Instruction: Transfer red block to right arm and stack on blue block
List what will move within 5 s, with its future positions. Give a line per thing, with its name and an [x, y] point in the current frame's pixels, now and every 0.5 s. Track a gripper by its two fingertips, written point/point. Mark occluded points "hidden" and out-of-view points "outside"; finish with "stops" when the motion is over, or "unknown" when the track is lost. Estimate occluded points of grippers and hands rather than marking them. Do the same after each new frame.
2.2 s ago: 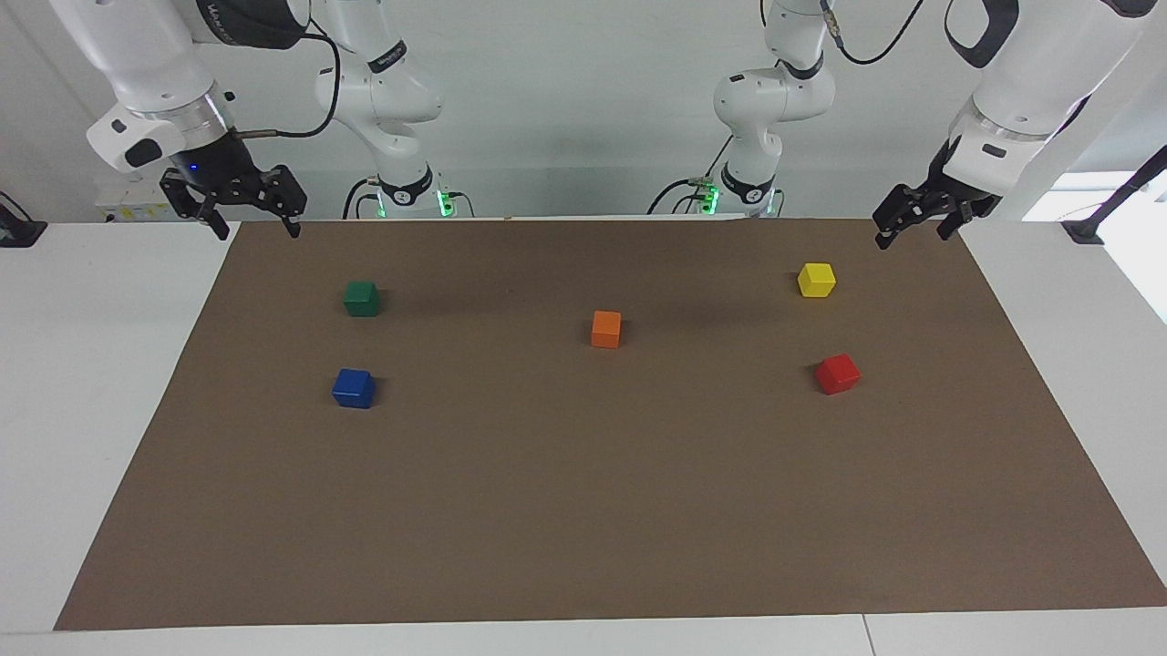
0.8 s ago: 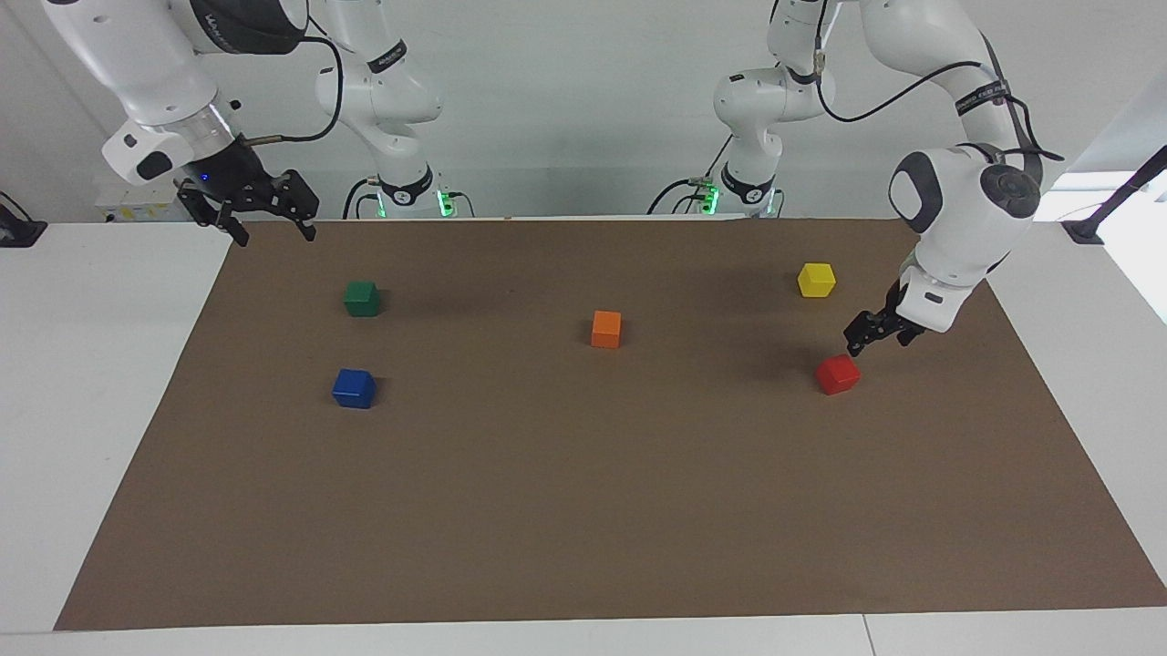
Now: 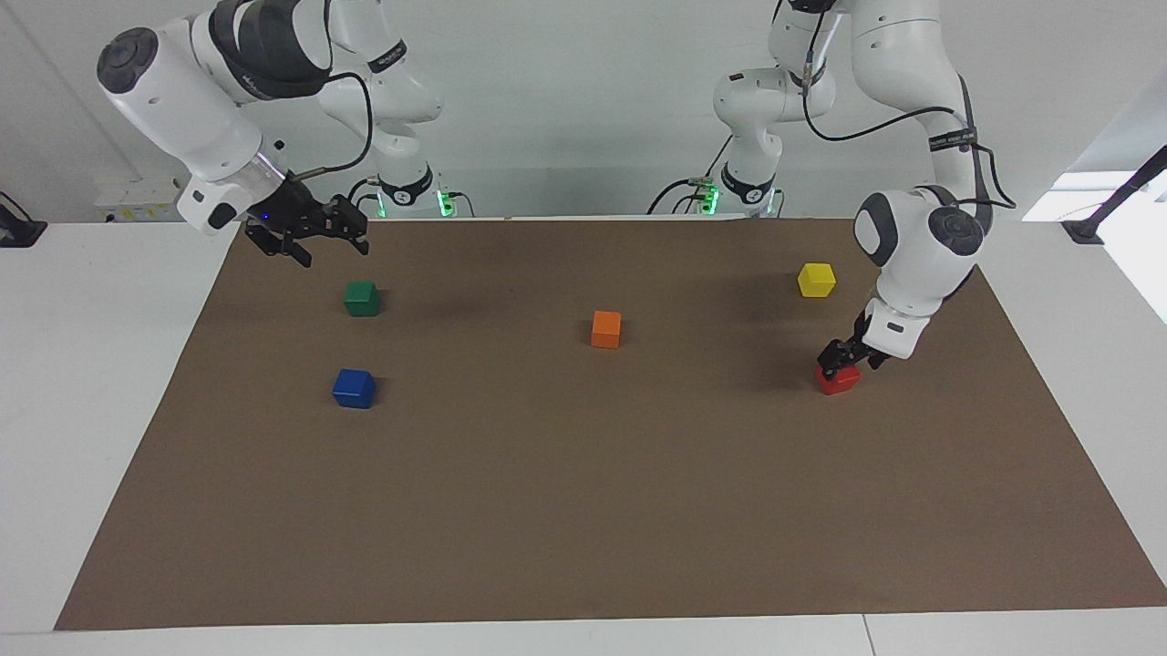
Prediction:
red block: [837, 374] [845, 372] [835, 320] [798, 242] [699, 212] [665, 220] [662, 219] [663, 219] [662, 220] [661, 223] [655, 230]
robot's left gripper: [829, 380]/[872, 368] [819, 382]/[848, 373] [838, 338]/[857, 324] [750, 221]/[761, 202] [691, 238]/[688, 212] [655, 241]/[651, 213] [653, 238]/[649, 212] [653, 239]/[649, 213] [652, 240]/[648, 214] [651, 245]/[645, 219] [647, 249]/[640, 224]
robot's right gripper: [315, 264]/[367, 253] [370, 306]/[410, 285] [426, 336]/[452, 308] [502, 353]/[512, 320] [549, 299]/[540, 264] [591, 278]/[564, 248] [618, 254]/[580, 225] [645, 245]/[605, 217] [672, 253]/[633, 220] [686, 240]/[649, 210] [684, 230]/[660, 210]

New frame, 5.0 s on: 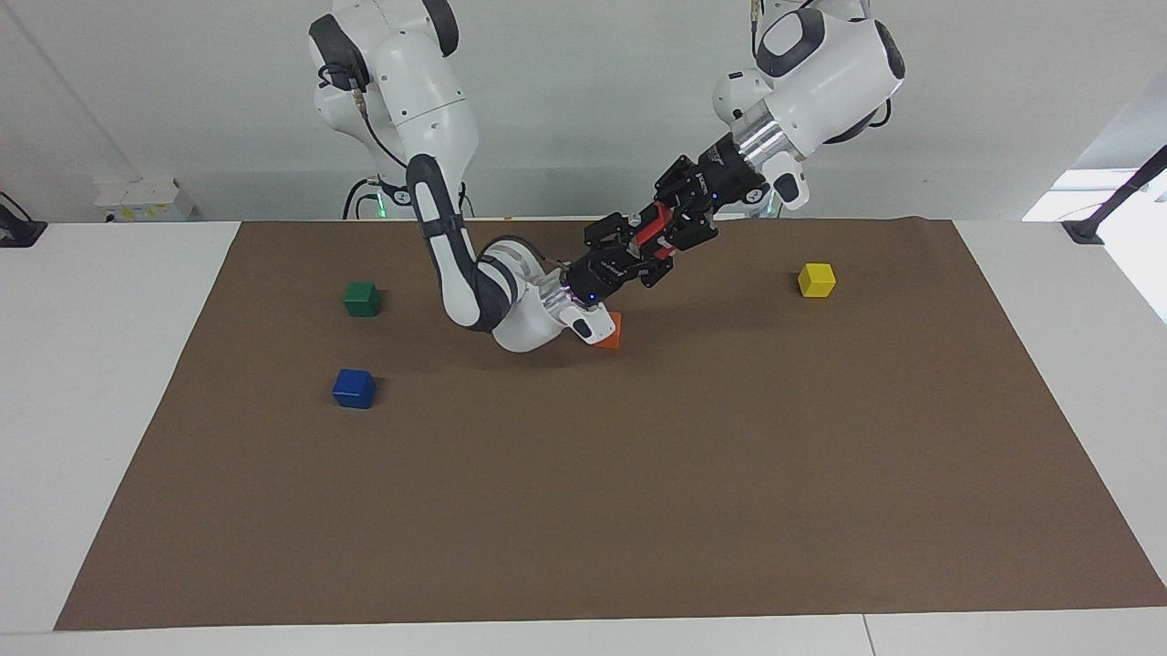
red block: [655, 230] [655, 232] [648, 244] [624, 259] [584, 270] [509, 256] [444, 263] [396, 284] [343, 334] [341, 350] [338, 372]
robot's left gripper: [647, 249]/[640, 224] [648, 248]/[641, 222] [732, 233]/[718, 194] [837, 256]/[834, 224] [882, 251]/[910, 224] [903, 283]/[945, 258] [898, 262]/[950, 248] [886, 283]/[940, 271] [875, 268]/[930, 258] stops
robot's right gripper: [684, 230]/[660, 210] [685, 230]/[660, 210] [676, 240]/[651, 218] [653, 261]/[636, 234] [595, 279]/[595, 249] [515, 270]/[530, 241] [439, 274]/[466, 255] [363, 290]/[397, 284] [332, 345]/[366, 343] [321, 369]/[354, 370] [325, 377]/[357, 379]

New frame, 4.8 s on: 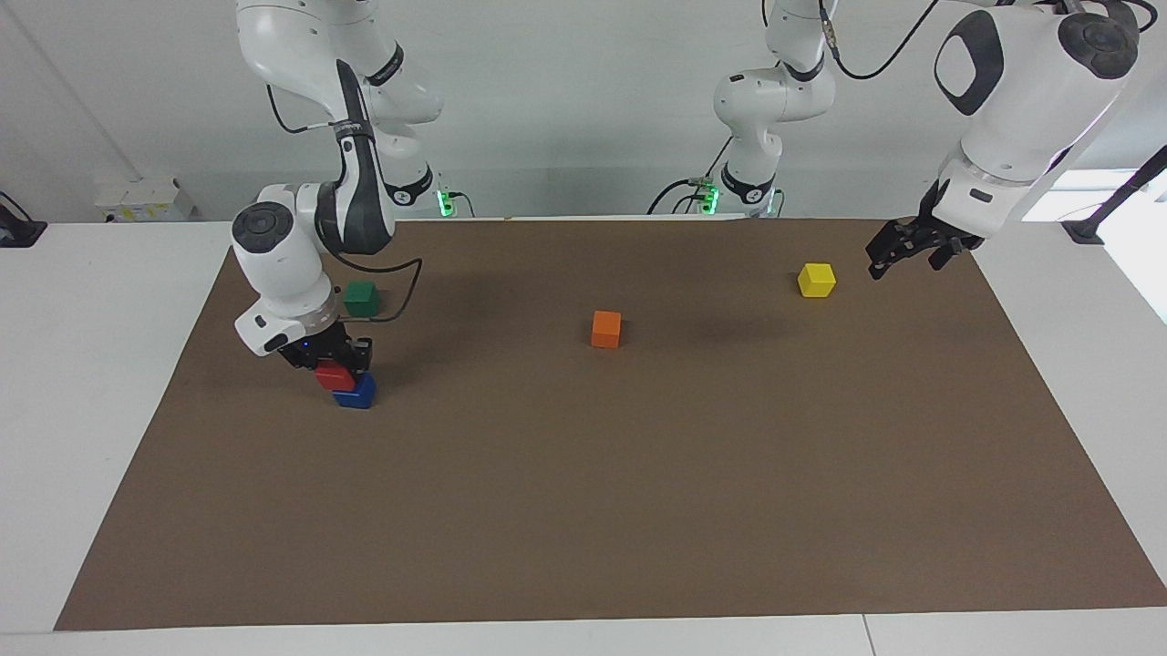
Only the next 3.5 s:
robot's right gripper: [324, 377]/[356, 379] [326, 376]/[358, 378] [326, 378]/[358, 379] [317, 375]/[362, 378] [301, 364]/[355, 367] [271, 331]/[333, 332] [245, 248]/[311, 246] [240, 231]/[306, 228]

